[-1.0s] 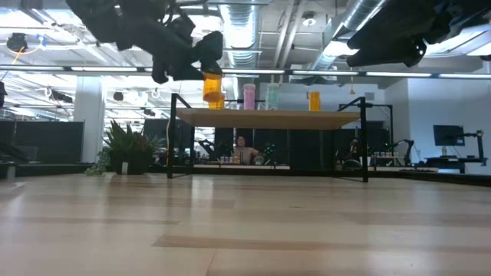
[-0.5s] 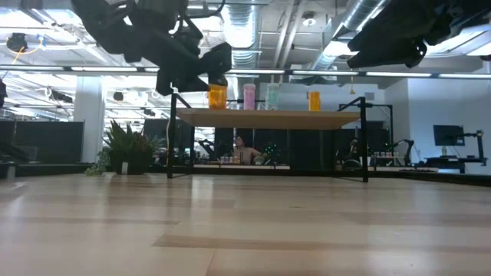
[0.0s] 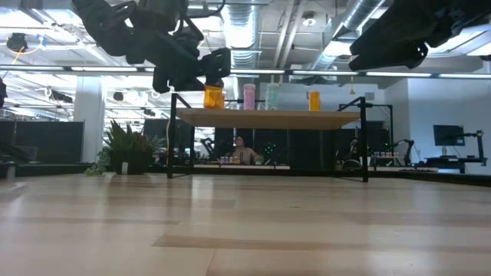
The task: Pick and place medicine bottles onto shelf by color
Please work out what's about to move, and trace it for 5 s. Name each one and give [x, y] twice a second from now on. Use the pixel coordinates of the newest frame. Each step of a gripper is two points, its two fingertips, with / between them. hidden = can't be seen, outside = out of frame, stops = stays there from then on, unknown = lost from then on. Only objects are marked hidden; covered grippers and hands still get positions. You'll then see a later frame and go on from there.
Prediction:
robot's left gripper: [208, 89]/[221, 86] [208, 91]/[224, 87] [210, 80]/[230, 78] [194, 46]/[215, 44] [194, 9]/[198, 4] outside [126, 35]/[126, 35] [122, 58]/[122, 58] [121, 58]/[121, 58] stops
robot's right gripper: [349, 51]/[350, 67] [349, 51]/[350, 67] [350, 52]/[351, 68] [351, 52]/[351, 68] outside/[360, 7] outside/[396, 3] [425, 15]/[424, 16] [420, 45]/[420, 45] [420, 48]/[420, 48] stops

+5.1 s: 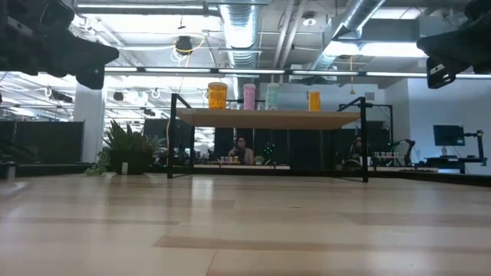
robot's left gripper: [116, 55]/[116, 55] [112, 44]/[112, 44] [110, 35]/[110, 35] [123, 63]/[123, 63] stops

